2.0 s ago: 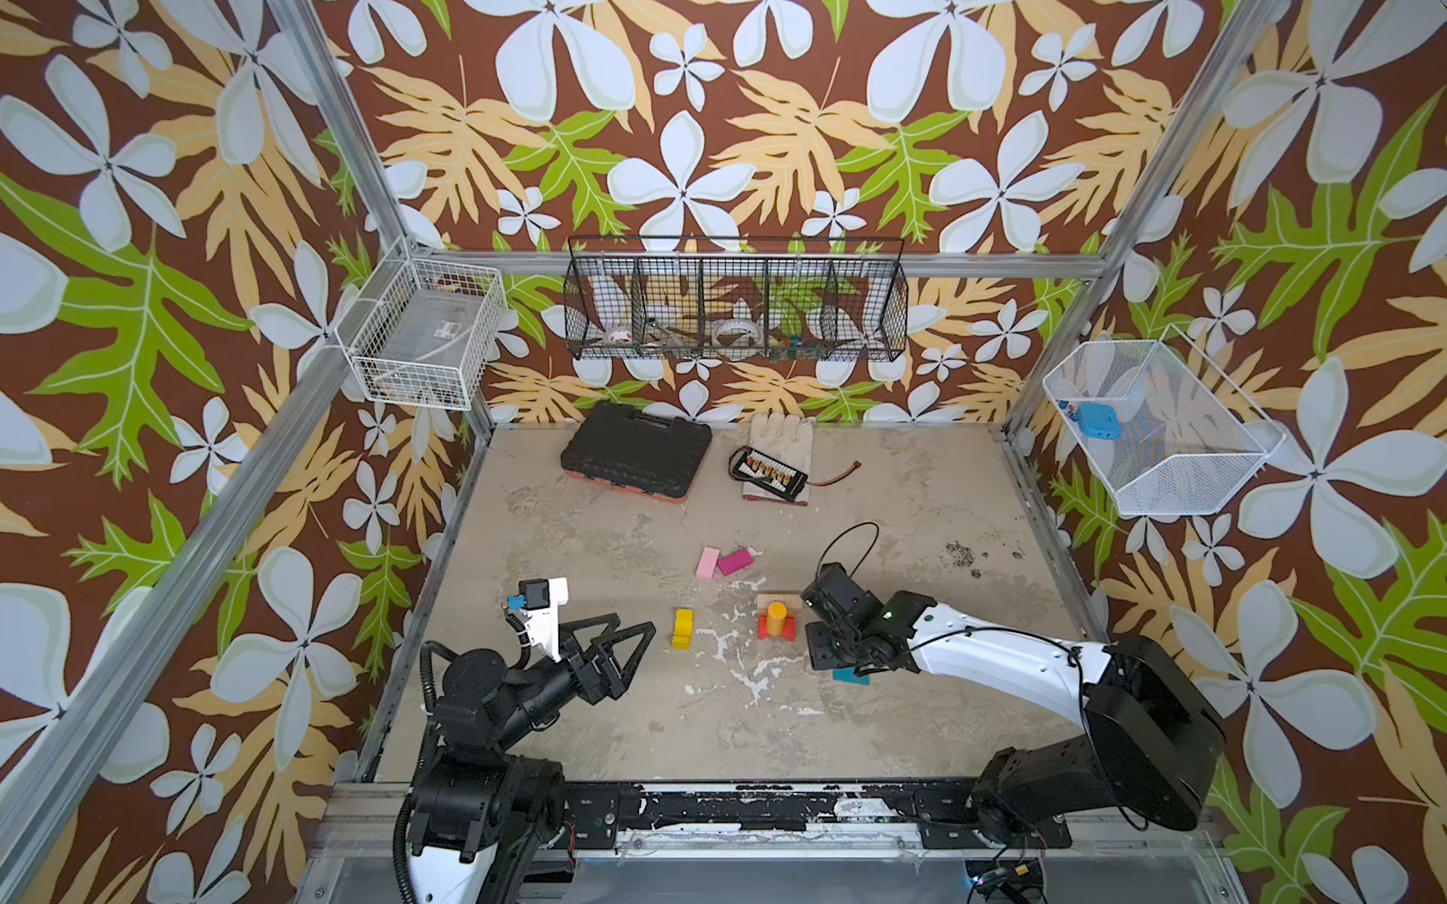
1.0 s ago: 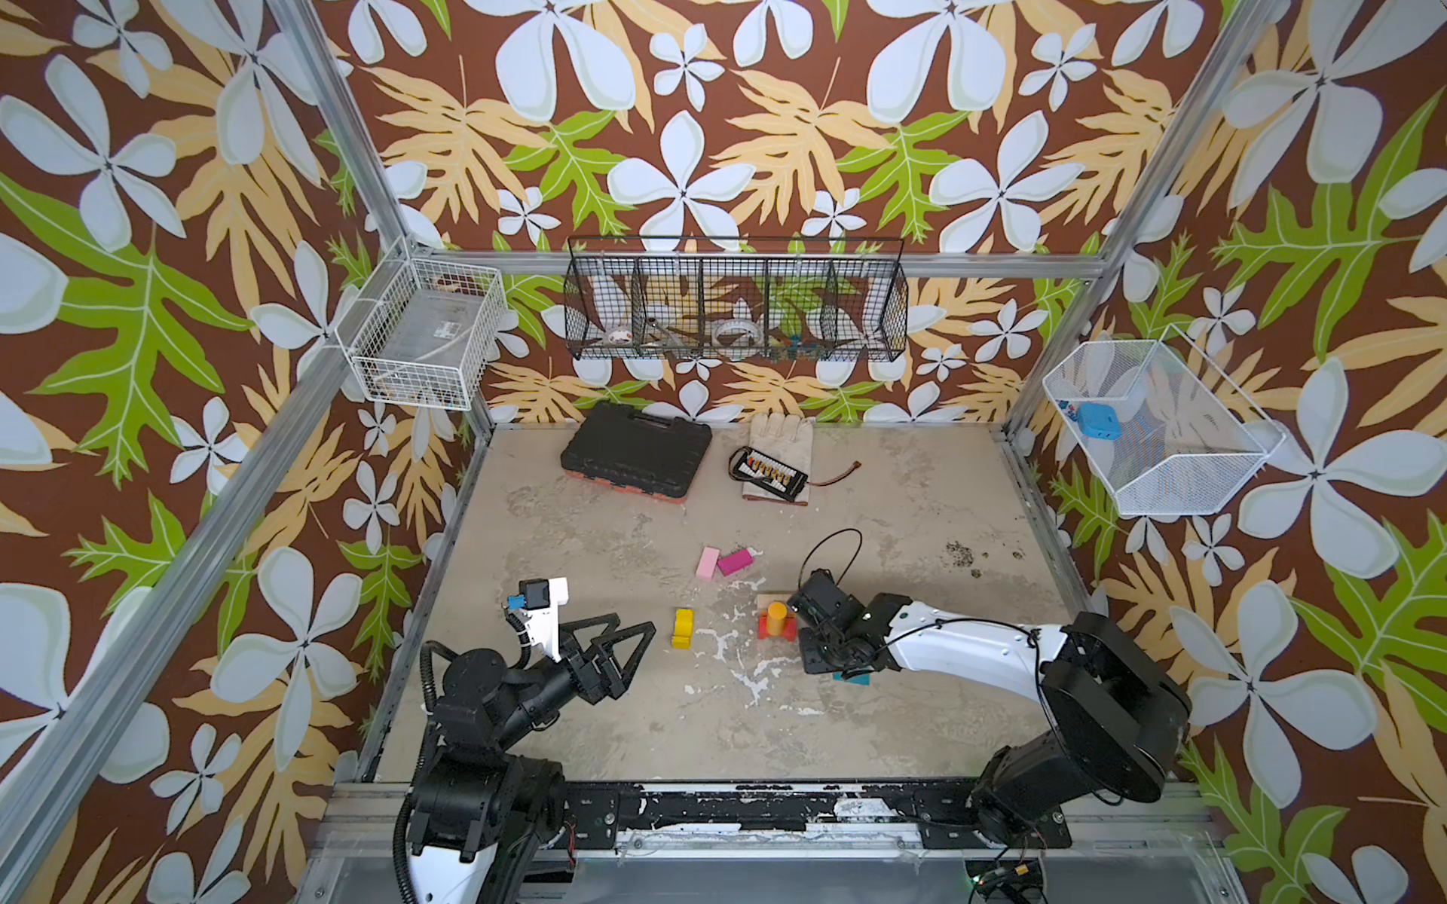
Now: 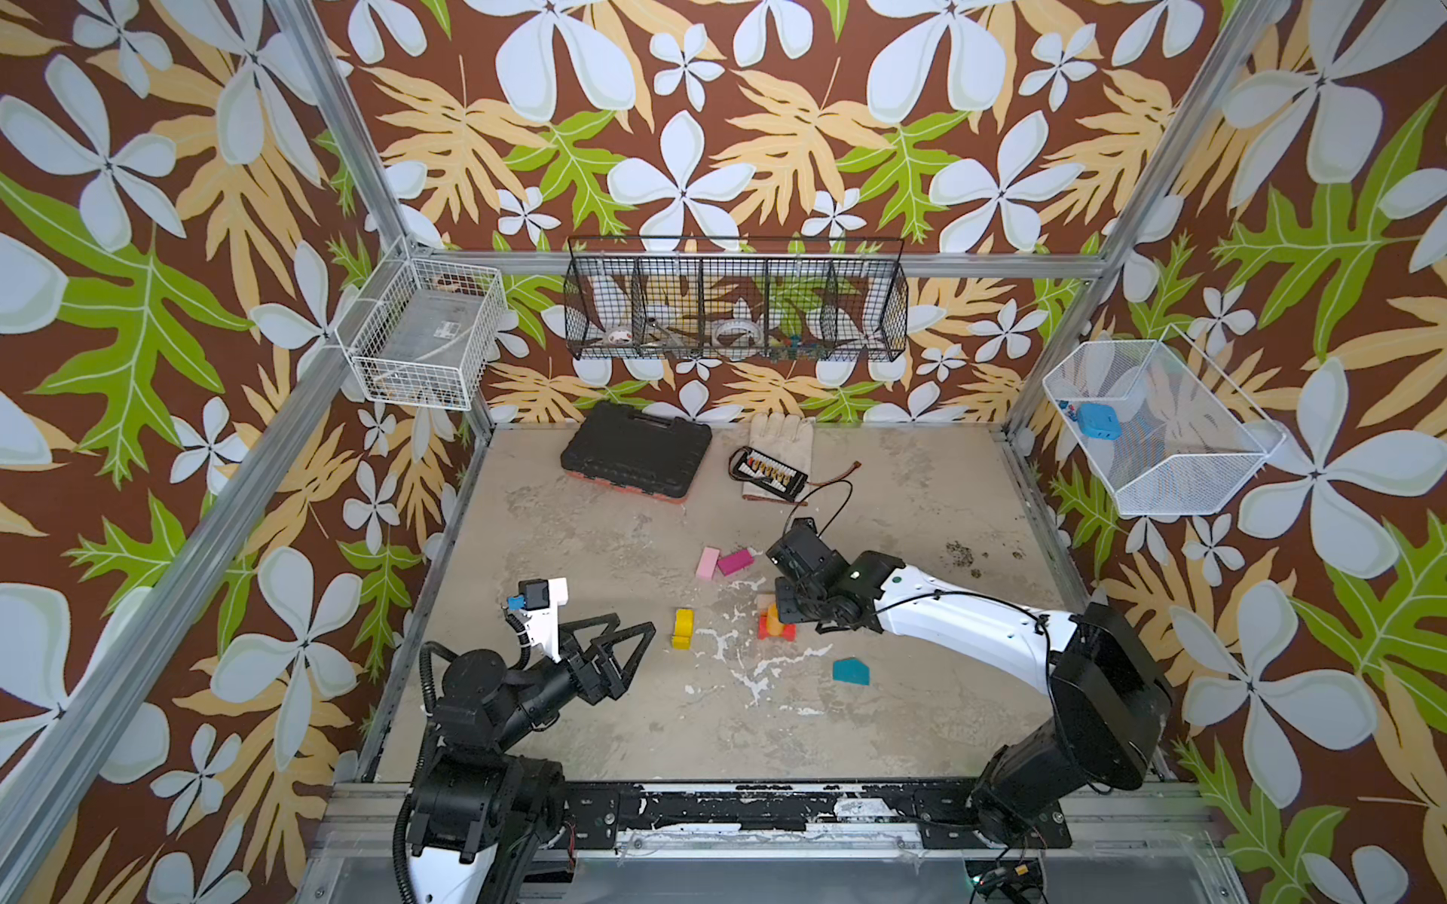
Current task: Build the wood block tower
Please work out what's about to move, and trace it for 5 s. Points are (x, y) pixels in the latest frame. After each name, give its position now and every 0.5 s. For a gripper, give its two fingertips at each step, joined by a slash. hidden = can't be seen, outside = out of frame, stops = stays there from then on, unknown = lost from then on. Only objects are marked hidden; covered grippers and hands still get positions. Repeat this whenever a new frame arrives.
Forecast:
robot's left gripper: (618, 617)/(652, 627) (618, 617)/(652, 627) (618, 617)/(652, 627) (619, 618)/(652, 627) (619, 618)/(652, 627) (618, 618)/(652, 626) (616, 617)/(650, 625) (592, 606)/(633, 609) stops
robot's right gripper: (788, 599)/(799, 598) (791, 609)/(802, 608) (786, 607)/(799, 605) (785, 605)/(801, 604) (794, 601)/(818, 599) (721, 605)/(759, 593) (730, 674)/(768, 657) (687, 604)/(723, 595) (681, 572)/(710, 565) stops

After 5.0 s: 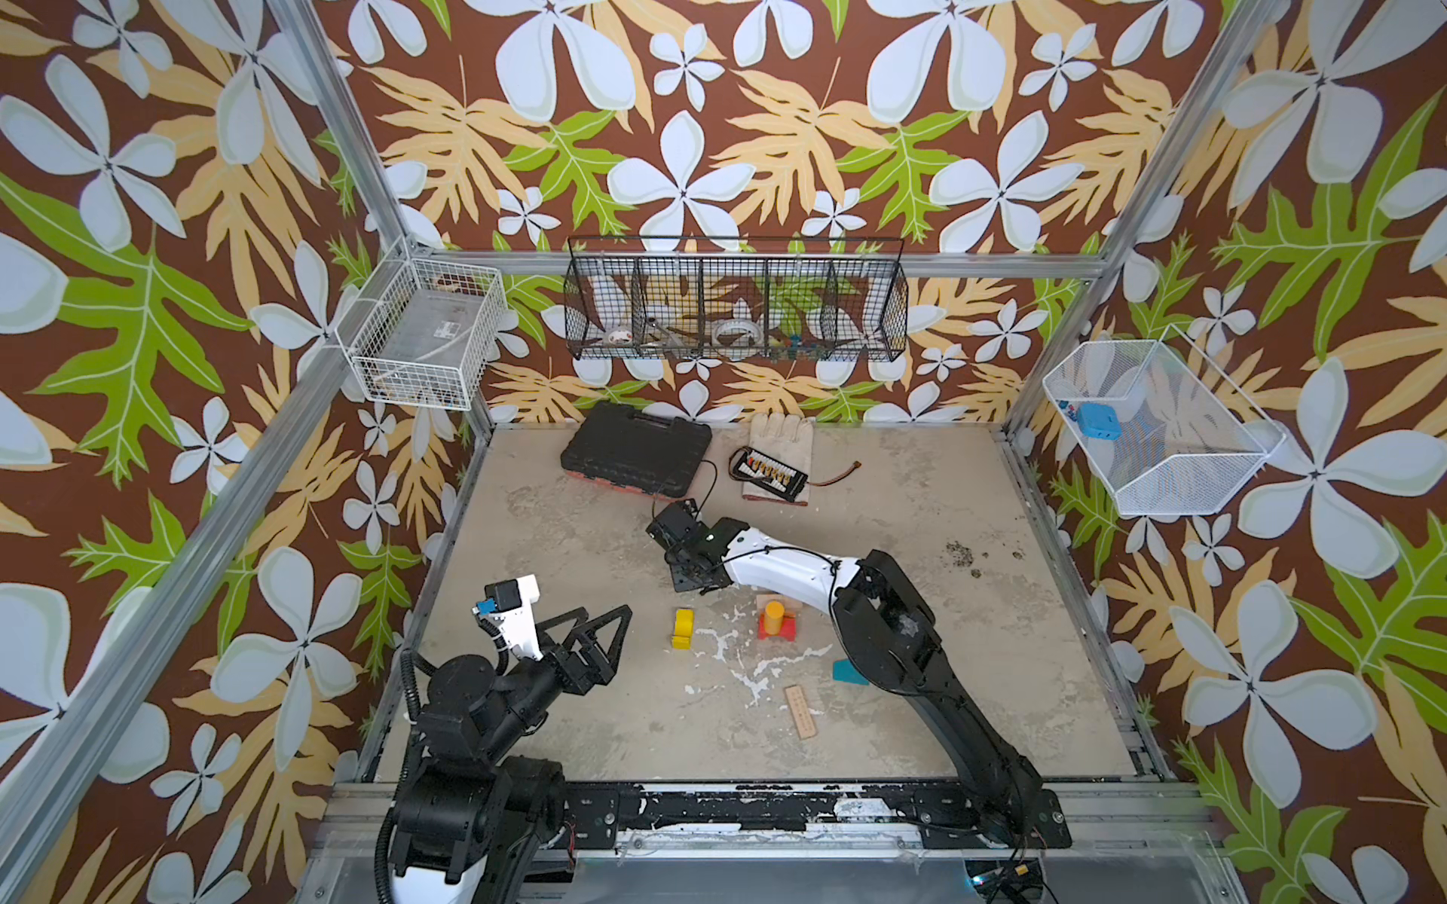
robot's right gripper: (689, 572)/(705, 568) (690, 559)/(703, 556) (762, 564)/(776, 562) (796, 600)/(810, 598) (792, 609)/(805, 607) stops

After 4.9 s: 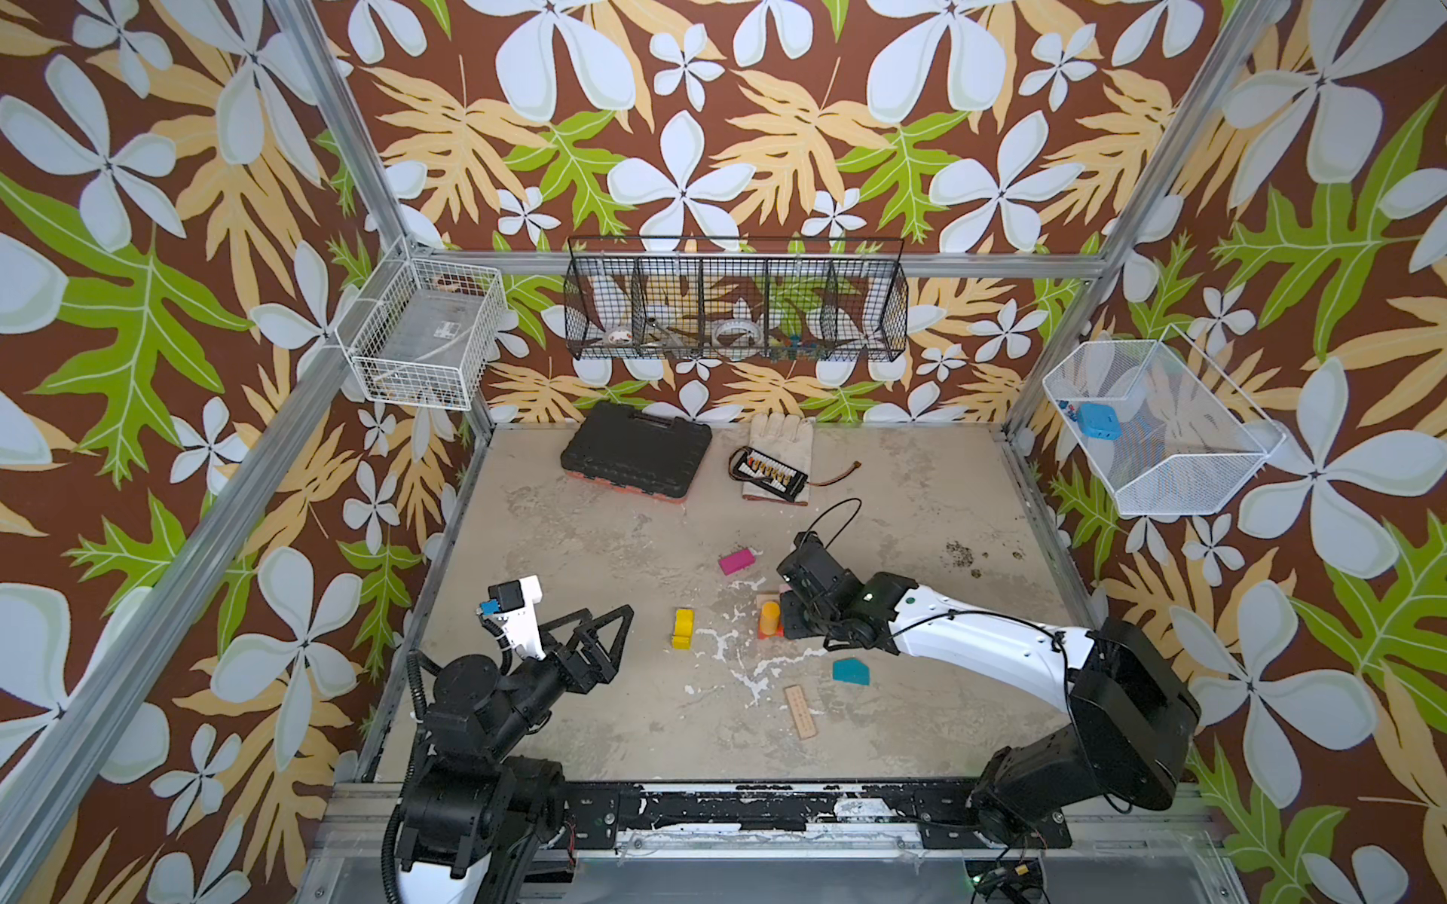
robot's right gripper: (785, 612)/(801, 610) (784, 596)/(804, 594) (715, 531)/(750, 526) (697, 557)/(731, 555) (709, 566)/(745, 568) (698, 553)/(732, 554) (715, 555)/(733, 553) (727, 516)/(743, 514) (705, 538)/(733, 530) (713, 556)/(739, 549) (715, 557)/(726, 554)

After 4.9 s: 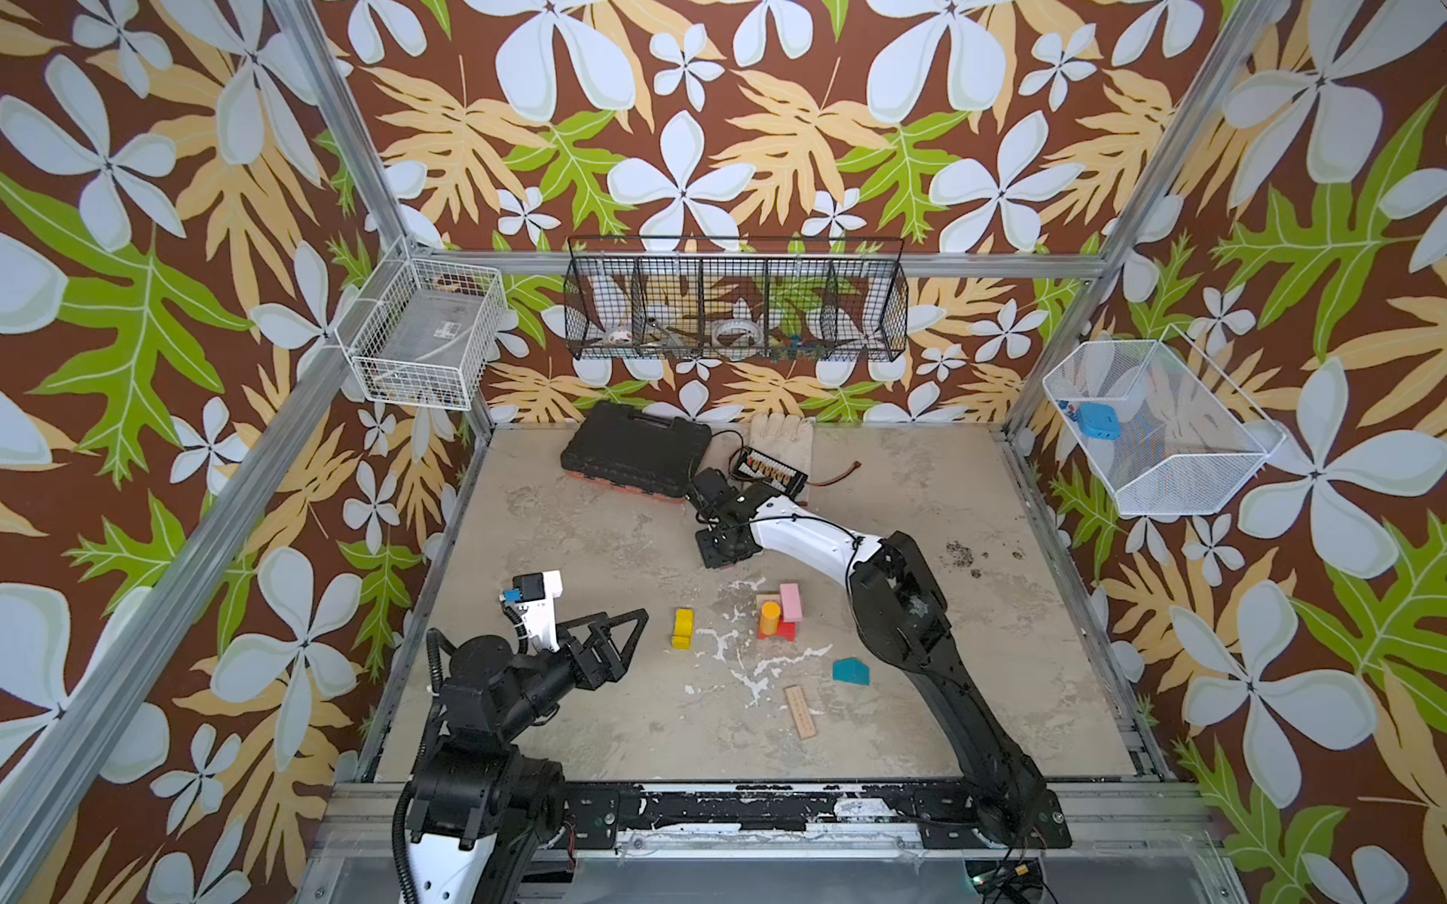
robot's right gripper: (714, 558)/(728, 554) (721, 549)/(732, 546) (780, 554)/(793, 552) (788, 577)/(801, 572) (787, 592)/(799, 586) (784, 596)/(796, 590) (784, 601)/(796, 595) (780, 601)/(796, 593) (776, 591)/(796, 579) (788, 564)/(805, 557) (783, 570)/(799, 564)

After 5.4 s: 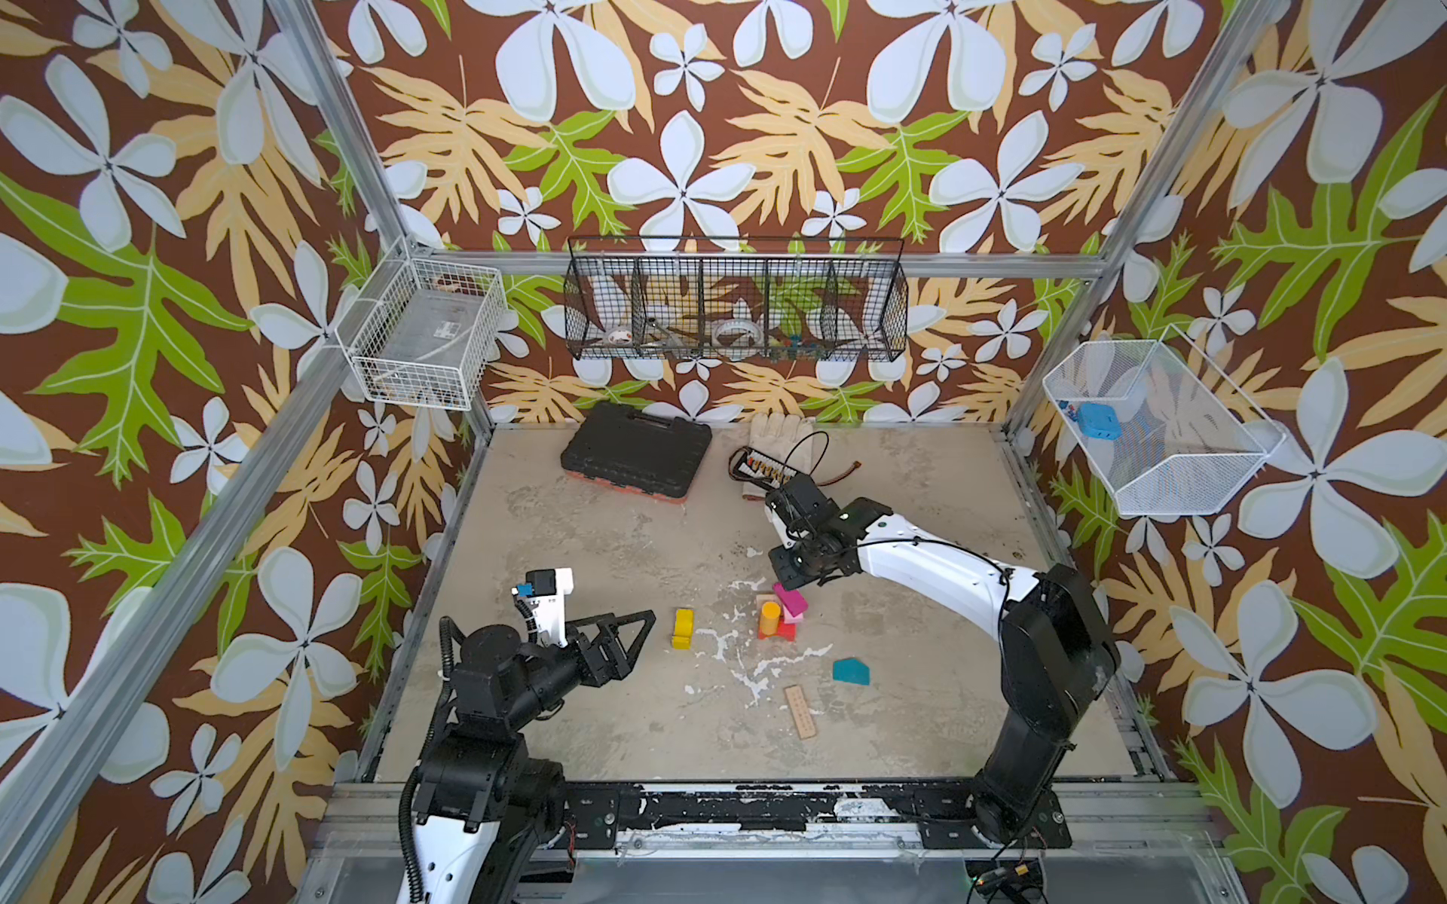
natural wood plank block: (798, 710) (798, 710) (798, 710) (798, 710) (799, 712) (801, 722) (803, 739) stops
light pink block: (789, 601) (789, 601) (789, 601) (789, 601) (791, 614) (796, 646) (794, 655) hidden hidden hidden hidden
magenta block: (789, 599) (789, 598) (789, 597) (789, 597) (789, 621) (796, 674) (794, 692) stops
robot's right gripper: (781, 573)/(796, 567) (779, 568)/(795, 561) (815, 578)/(834, 571) (800, 589)/(818, 582) (795, 592)/(812, 585) (813, 576)/(833, 571) (816, 625)/(849, 616) (789, 660)/(821, 649) (789, 662)/(805, 657) (805, 636)/(818, 632) (786, 580)/(799, 576)

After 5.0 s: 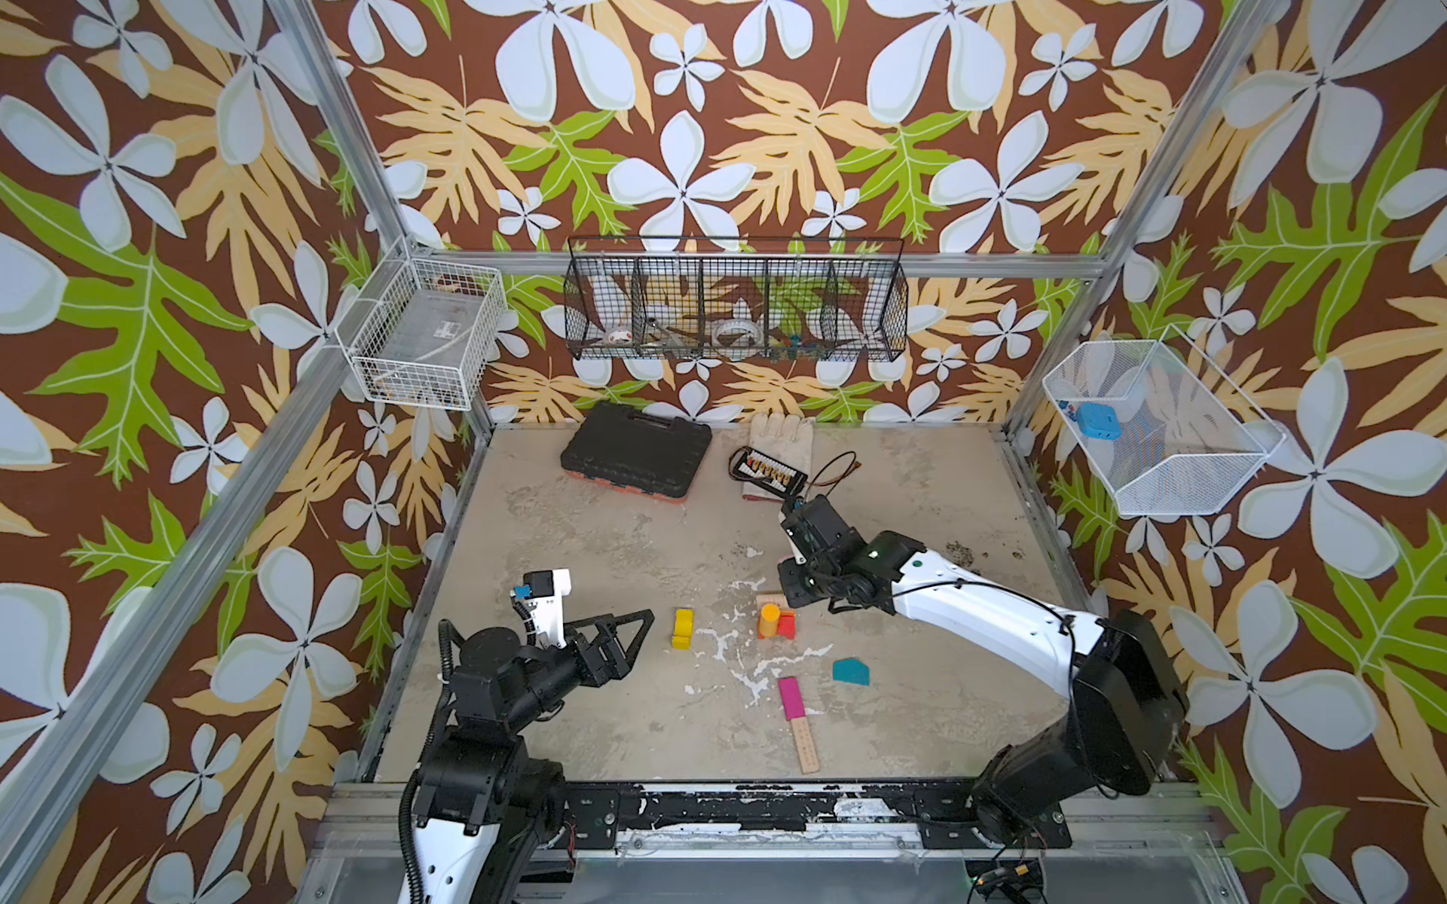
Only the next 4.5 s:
robot's right gripper: (786, 580)/(799, 576) (781, 598)/(793, 592) (779, 602)/(794, 596) (777, 601)/(794, 594) (788, 583)/(807, 577) (797, 589)/(819, 582) (793, 591)/(815, 584) (790, 592)/(812, 585) (803, 585)/(830, 577) (790, 676)/(822, 655)

